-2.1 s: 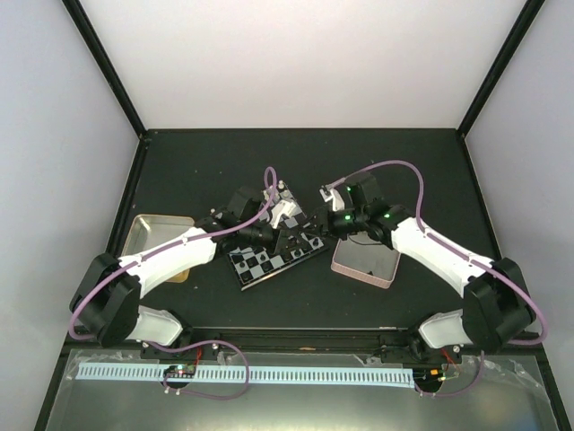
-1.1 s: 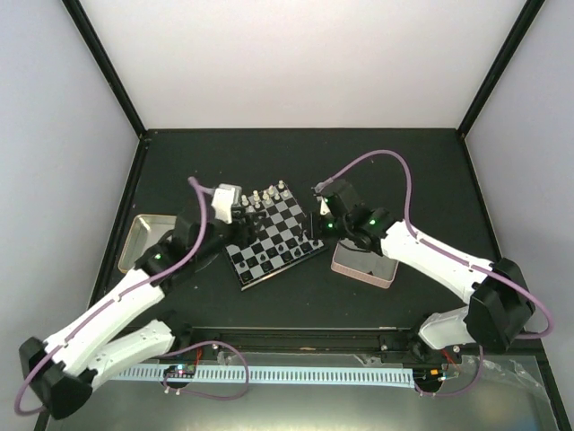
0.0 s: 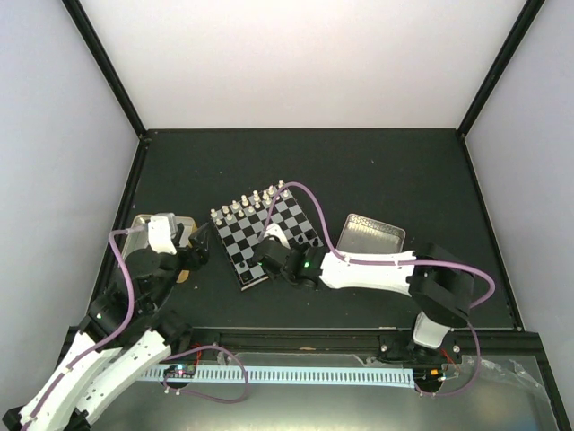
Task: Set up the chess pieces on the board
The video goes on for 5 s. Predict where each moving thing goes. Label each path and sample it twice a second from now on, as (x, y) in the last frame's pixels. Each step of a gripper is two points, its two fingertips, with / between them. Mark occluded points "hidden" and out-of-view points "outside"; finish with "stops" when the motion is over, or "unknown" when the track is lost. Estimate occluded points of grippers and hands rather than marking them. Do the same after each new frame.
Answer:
pink metal tin: (369, 251) (369, 251) (369, 251) (369, 251) (369, 251) (369, 251) (370, 249) (375, 245) (383, 232) stops
black chess piece: hidden hidden hidden hidden (370, 272) (370, 272) (371, 271) (370, 265) (358, 241) (361, 224) (361, 224)
left gripper: (208, 224)/(208, 241) (208, 224)/(208, 241) (208, 224)/(208, 242) (208, 224)/(208, 242) (227, 229)/(224, 245) (240, 232)/(235, 247) (243, 233)/(238, 248) (246, 233)/(241, 248) (246, 233)/(241, 247) (247, 232)/(242, 246) (253, 229)/(248, 243)
right gripper: (253, 257)/(256, 263) (250, 258)/(252, 264) (249, 258)/(252, 265) (274, 242)/(278, 252) (330, 228)/(332, 239) (352, 222)/(355, 235) (356, 220)/(360, 230) (371, 220)/(377, 227) (394, 225)/(400, 231) (393, 238)/(399, 247) (376, 226)/(380, 237)

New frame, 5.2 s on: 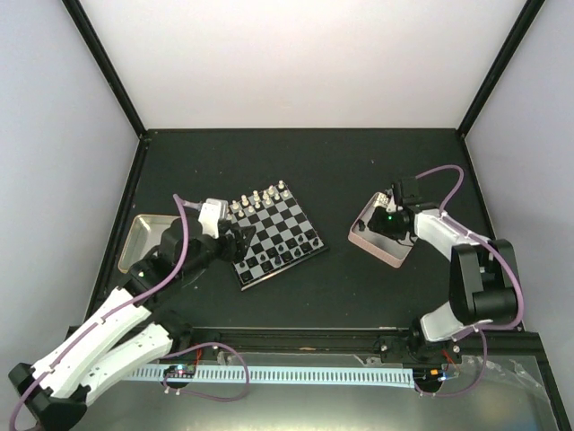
black chess piece: (361, 224) (361, 224) (358, 218) (352, 208) (330, 208) (294, 216) (274, 220) hidden hidden hidden hidden
left gripper: (256, 227)/(251, 242) (269, 219)/(265, 234) (272, 217)/(268, 233) (273, 215)/(269, 232) (273, 215)/(269, 230) (272, 215)/(269, 226) (265, 220)/(263, 230) (251, 231)/(249, 244) (224, 232)/(224, 247) (212, 234)/(213, 249) (201, 235)/(203, 251)
right gripper: (368, 221)/(371, 232) (360, 221)/(362, 230) (356, 216)/(358, 222) (350, 205)/(352, 212) (328, 205)/(330, 212) (294, 213)/(296, 219) (274, 222)/(276, 229) (272, 234)/(275, 241) (251, 251)/(256, 256) (248, 256)/(253, 260) (246, 261)/(251, 264)

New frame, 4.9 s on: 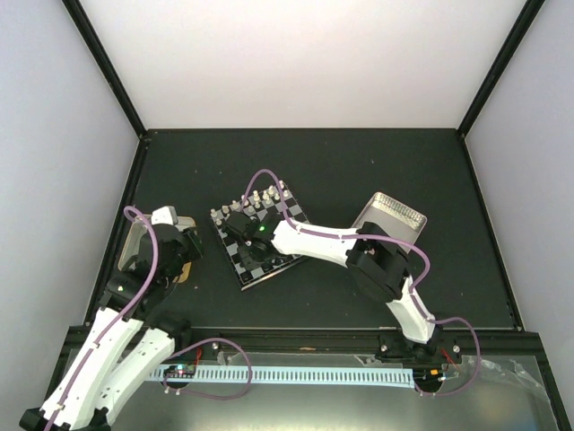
right gripper: (246, 261)/(251, 264) (244, 259)/(250, 262) (243, 257)/(248, 260) (243, 252)/(250, 255) (246, 254)/(252, 257) (244, 252)/(251, 255) (242, 249)/(248, 252) (243, 249)/(250, 252) (245, 249)/(252, 252) (245, 251)/(251, 254) (243, 246)/(250, 249)

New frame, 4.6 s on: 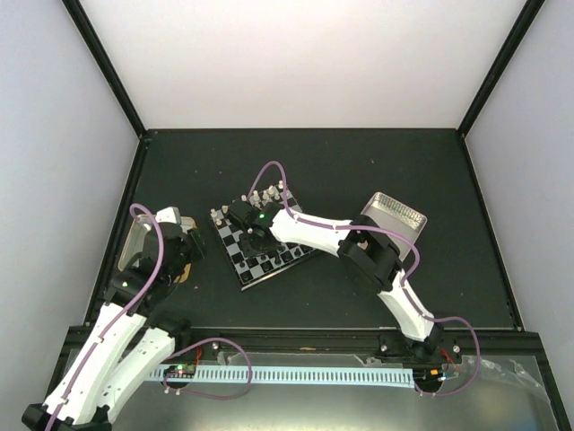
black chess piece: hidden hidden hidden hidden (251, 224) (244, 225) (245, 229) (243, 244) hidden hidden hidden
left gripper: (204, 237)/(205, 252) (204, 237)/(205, 252) (204, 237)/(206, 252) (213, 232)/(214, 247) (235, 222)/(234, 234) (246, 220)/(246, 228) (248, 224)/(247, 230) (244, 240)/(244, 248) (253, 266)/(247, 271) (255, 271)/(249, 275) (255, 271)/(248, 275)
right gripper: (245, 251)/(251, 254) (243, 245)/(249, 248) (248, 245)/(254, 248) (252, 238)/(257, 242) (249, 221)/(251, 227) (243, 222)/(244, 229) (247, 227)/(248, 235) (277, 233)/(282, 244) (297, 233)/(302, 247) stops

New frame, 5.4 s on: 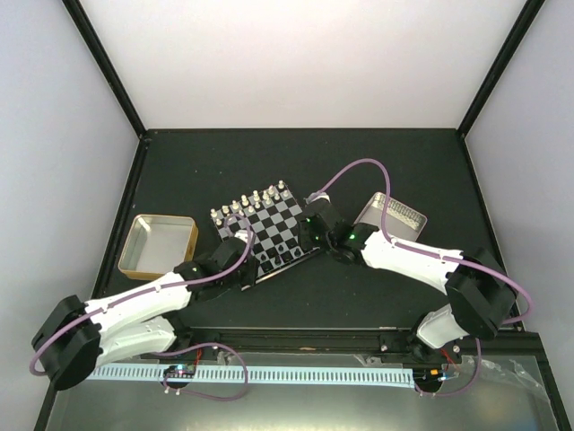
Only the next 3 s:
left gripper: (254, 271)/(248, 275) (249, 270)/(243, 275) (249, 271)/(244, 276) (250, 271)/(244, 276) (250, 267)/(243, 274) (249, 249)/(245, 262) (224, 224)/(221, 244)
right gripper: (299, 233)/(304, 248) (298, 233)/(304, 248) (298, 233)/(303, 248) (297, 233)/(302, 248) (297, 233)/(302, 247) (310, 229)/(316, 243) (367, 230)/(370, 248)

